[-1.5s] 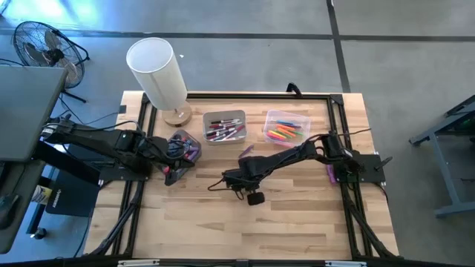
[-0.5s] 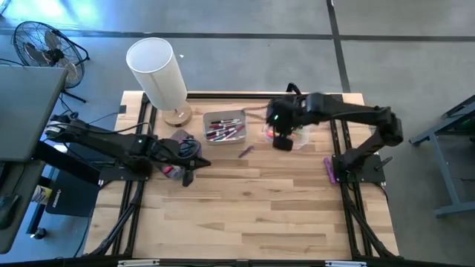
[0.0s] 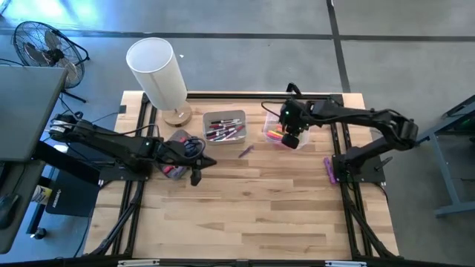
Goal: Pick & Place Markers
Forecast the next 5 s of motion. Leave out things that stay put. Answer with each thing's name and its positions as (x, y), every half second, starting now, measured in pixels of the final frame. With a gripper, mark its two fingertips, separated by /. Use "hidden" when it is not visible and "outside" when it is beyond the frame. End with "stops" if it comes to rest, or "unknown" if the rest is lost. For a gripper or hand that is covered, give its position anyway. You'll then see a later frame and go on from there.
robot's right gripper: (286, 129)/(287, 128) (288, 134)/(290, 130) (274, 134)/(275, 129) (253, 155)/(251, 150) (247, 154)/(245, 148) (250, 156)/(249, 152) (255, 169)/(254, 168) (249, 179)/(249, 178) (255, 150)/(256, 149) (268, 128)/(268, 128) (284, 132)/(284, 132)

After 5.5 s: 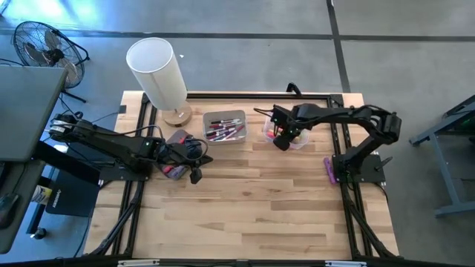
robot's right gripper: (286, 136)/(288, 134) (305, 137)/(307, 136) (315, 164)/(315, 163) (323, 168)/(328, 164) (320, 164)/(326, 160) (320, 169)/(326, 165) (310, 174)/(311, 174) (325, 177)/(325, 177) (329, 177)/(329, 177) (338, 186)/(338, 186) (324, 180)/(324, 180)

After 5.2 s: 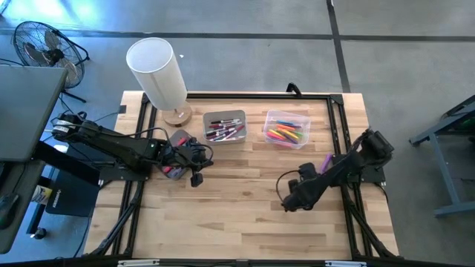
thick purple highlighter: (325, 165) (325, 165) hidden hidden hidden hidden (242, 151) (215, 140) (180, 144) (181, 147) (187, 157)
robot's left gripper: (214, 164)/(214, 164) (214, 163)/(214, 163) (214, 163)/(214, 163) (214, 163)/(214, 163) (214, 163)/(214, 163) (214, 163)/(214, 163) (213, 168)/(213, 168) (194, 155)/(194, 155) (185, 155)/(185, 155) stops
robot's right gripper: (317, 177)/(317, 177) (306, 169)/(307, 167) (318, 168)/(316, 160) (330, 170)/(324, 163) (322, 172)/(318, 168) (306, 179)/(304, 177) (248, 165)/(248, 162) (216, 141)/(217, 138) (176, 144)/(177, 141) (177, 148)/(181, 141) (198, 152)/(201, 146)

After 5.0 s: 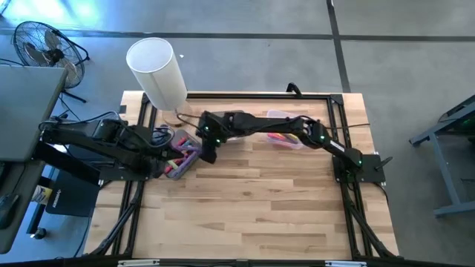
robot's left gripper: (184, 156)/(184, 156) (193, 154)/(193, 154) (195, 159)/(195, 159) (186, 161)/(186, 161) (188, 158)/(188, 158) stops
robot's right gripper: (198, 152)/(201, 146) (235, 158)/(236, 157) (266, 152)/(266, 152) (267, 151)/(267, 151) (267, 151)/(267, 151) (275, 164)/(275, 164) (289, 157)/(289, 157) (300, 161)/(300, 161) (302, 167)/(302, 167) stops

